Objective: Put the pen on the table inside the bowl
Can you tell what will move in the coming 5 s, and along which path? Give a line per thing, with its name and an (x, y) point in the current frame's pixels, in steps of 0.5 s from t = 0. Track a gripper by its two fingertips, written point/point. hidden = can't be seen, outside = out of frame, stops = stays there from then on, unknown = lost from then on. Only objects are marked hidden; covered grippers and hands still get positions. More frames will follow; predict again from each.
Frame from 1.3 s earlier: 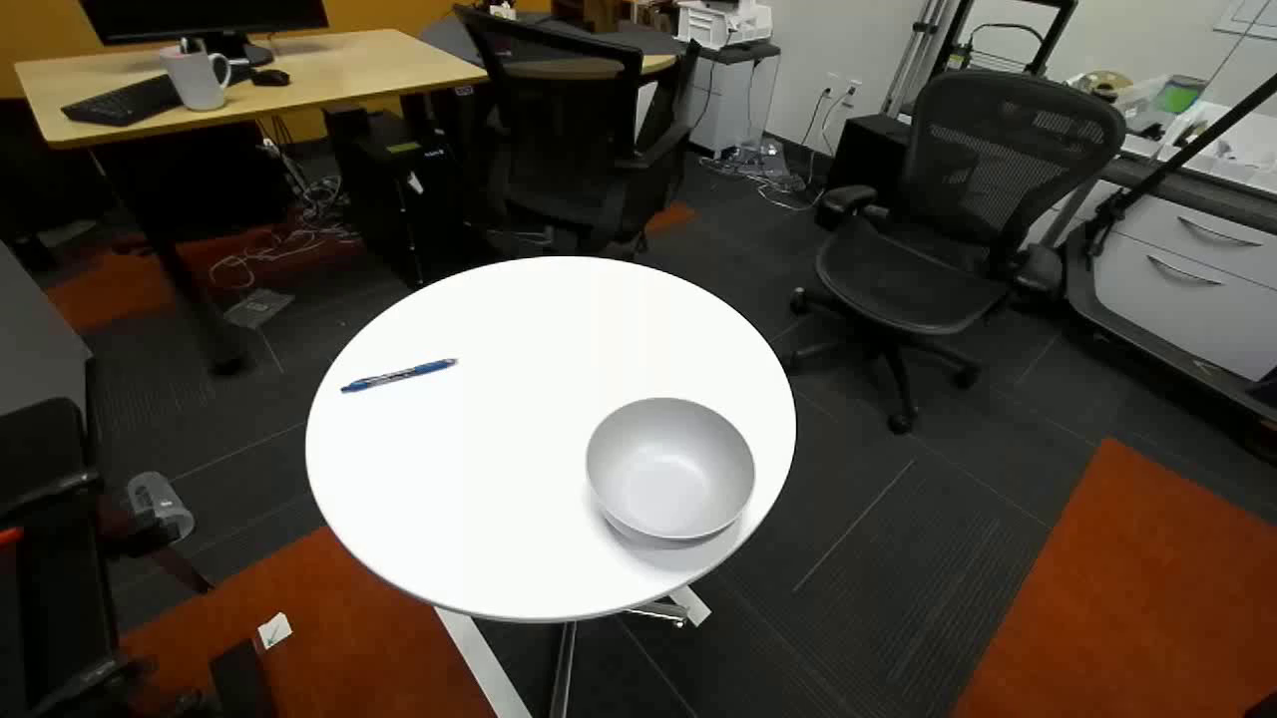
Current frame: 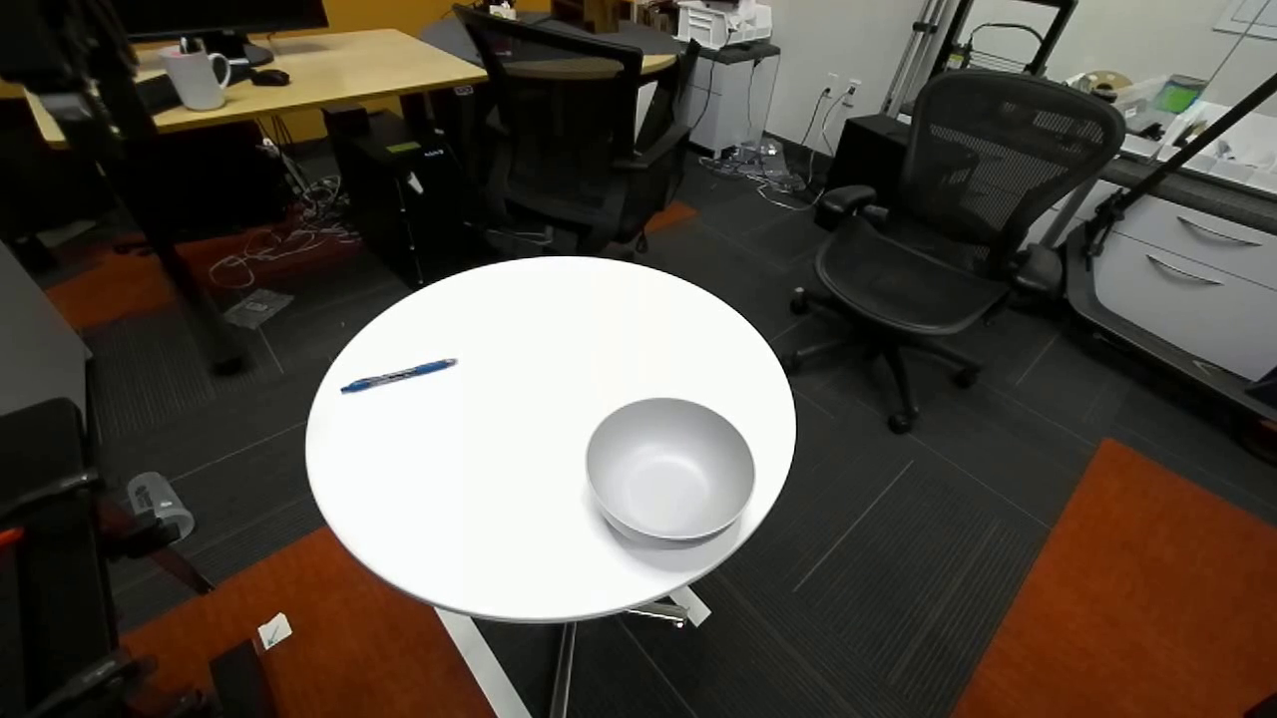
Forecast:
blue pen: (399, 375) (399, 375) (399, 375) (399, 375) (399, 375) (399, 375) (399, 375) (399, 375) (399, 375) (403, 375) (468, 325)
gripper: (114, 154)/(144, 133) (272, 272)/(277, 238) (364, 312)/(356, 274) (406, 334)/(396, 297) (414, 349)/(404, 311) (417, 371)/(406, 330) (414, 383)/(403, 341) (412, 389)/(402, 347) (408, 387)/(403, 367) (408, 377)/(407, 372) (471, 327)/(470, 321)

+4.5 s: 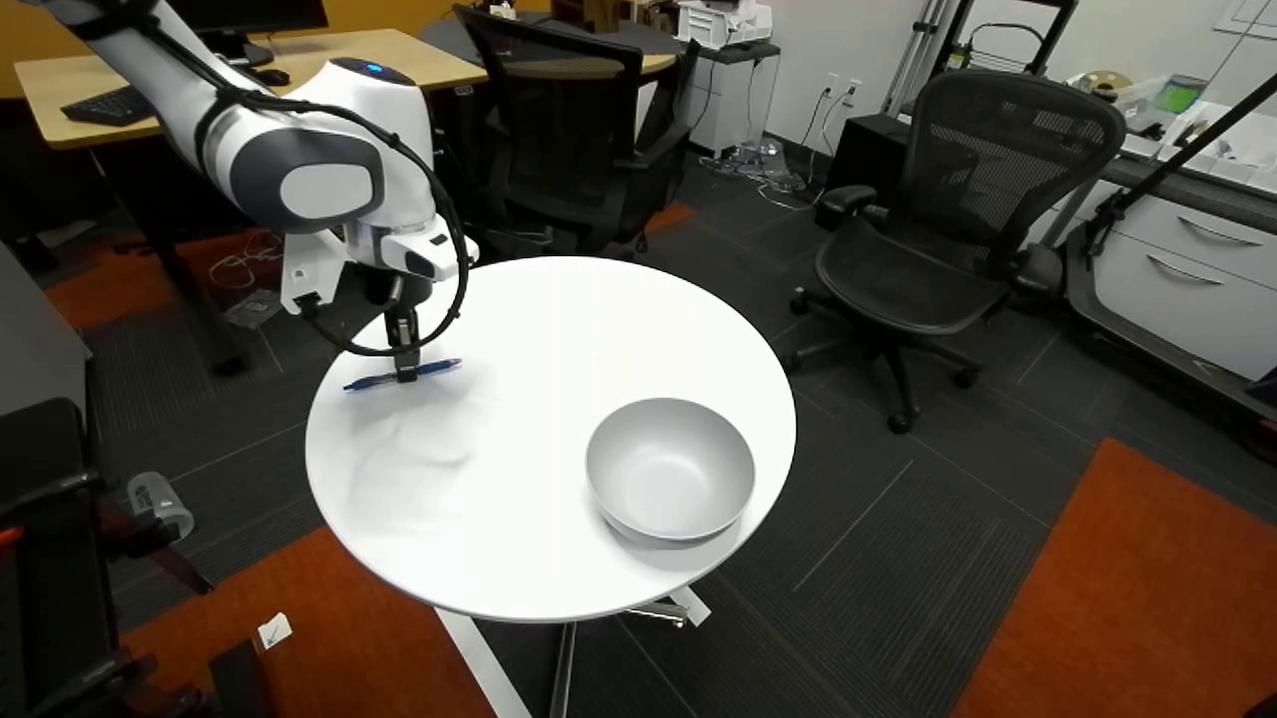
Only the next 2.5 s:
blue pen: (403, 375) (473, 322) (566, 327) (635, 345) (671, 375) (666, 468)
gripper: (409, 376)/(408, 371) (476, 323)/(475, 318) (569, 332)/(569, 324) (643, 349)/(644, 341) (673, 382)/(675, 375) (682, 408)/(688, 371)

